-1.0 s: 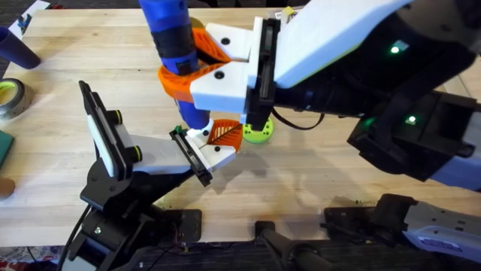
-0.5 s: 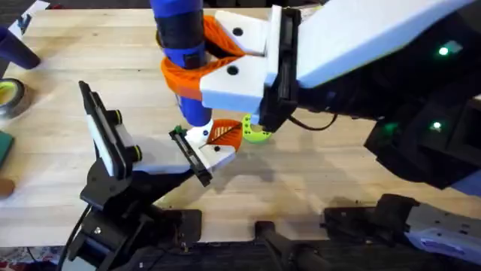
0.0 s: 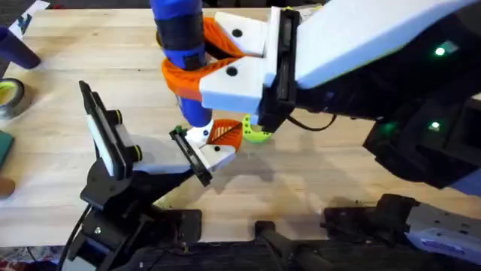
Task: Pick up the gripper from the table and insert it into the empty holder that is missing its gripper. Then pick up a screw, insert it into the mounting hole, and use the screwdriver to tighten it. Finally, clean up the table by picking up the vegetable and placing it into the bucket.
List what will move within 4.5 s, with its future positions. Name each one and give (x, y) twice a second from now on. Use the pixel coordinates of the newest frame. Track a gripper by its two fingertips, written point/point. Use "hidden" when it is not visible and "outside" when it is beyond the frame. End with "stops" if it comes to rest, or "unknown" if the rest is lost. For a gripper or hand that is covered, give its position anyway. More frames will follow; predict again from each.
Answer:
blue electric screwdriver: (185, 53) (184, 56) (182, 60) (184, 64) (188, 66) (187, 61) (195, 51) (248, 35) (308, 73) (308, 102)
right gripper: (163, 68)/(171, 47) (163, 72)/(172, 51) (163, 75)/(172, 56) (166, 78)/(175, 59) (169, 80)/(178, 61) (168, 76)/(177, 57) (176, 63)/(185, 44) (231, 36)/(241, 19) (293, 77)/(302, 62) (294, 105)/(302, 94)

